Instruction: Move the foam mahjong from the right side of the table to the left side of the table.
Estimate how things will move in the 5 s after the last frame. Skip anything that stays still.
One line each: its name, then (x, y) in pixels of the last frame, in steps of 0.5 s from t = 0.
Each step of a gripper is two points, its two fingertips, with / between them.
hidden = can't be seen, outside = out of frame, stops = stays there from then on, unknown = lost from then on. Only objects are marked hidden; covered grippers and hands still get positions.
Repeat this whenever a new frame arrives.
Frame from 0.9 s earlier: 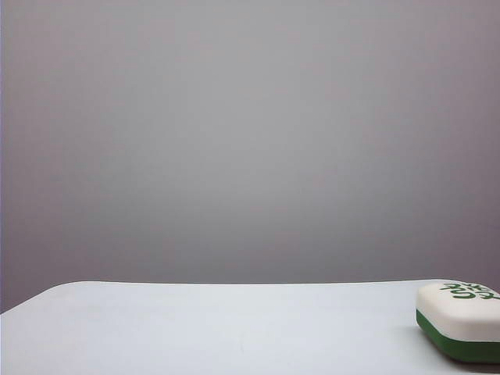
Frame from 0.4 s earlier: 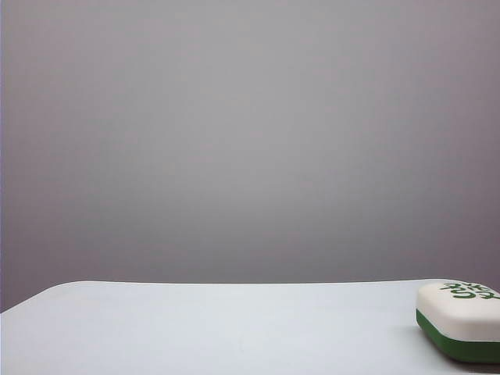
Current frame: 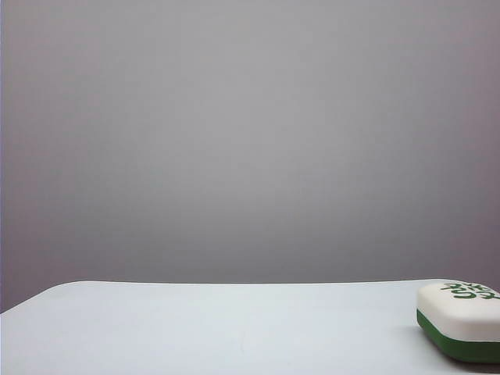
white and green foam mahjong tile: (467, 321) (467, 321) (467, 321) (467, 321) (463, 321) (437, 318) (374, 316) (301, 319) (222, 321) (148, 323) (94, 324)
robot's left gripper: outside (26, 20)/(26, 20) (41, 30)/(41, 30) (68, 25)/(68, 25) (69, 22)/(69, 22) (69, 23)/(69, 23) (64, 30)/(64, 30) (55, 33)/(55, 33) (34, 18)/(34, 18) (5, 0)/(5, 0) outside
robot's right gripper: outside outside outside outside outside (491, 302)/(491, 302) (411, 304)/(411, 304) (335, 305)/(335, 305) (259, 304)/(259, 304) (188, 301)/(188, 301) (139, 311)/(139, 311)

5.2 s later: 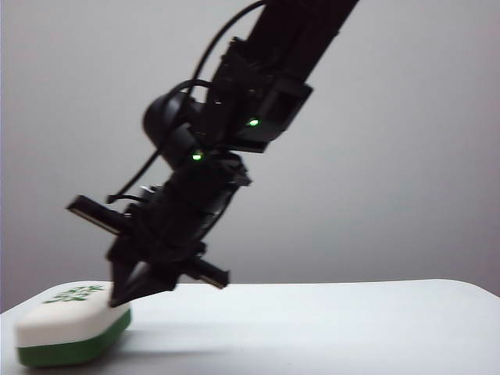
white and green foam mahjong tile: (74, 324) (55, 324) stops
robot's right gripper: (116, 305)/(116, 305) (92, 313)/(92, 313) (147, 272)/(147, 272) (220, 172)/(220, 172) (395, 62)/(395, 62) outside outside outside outside outside outside

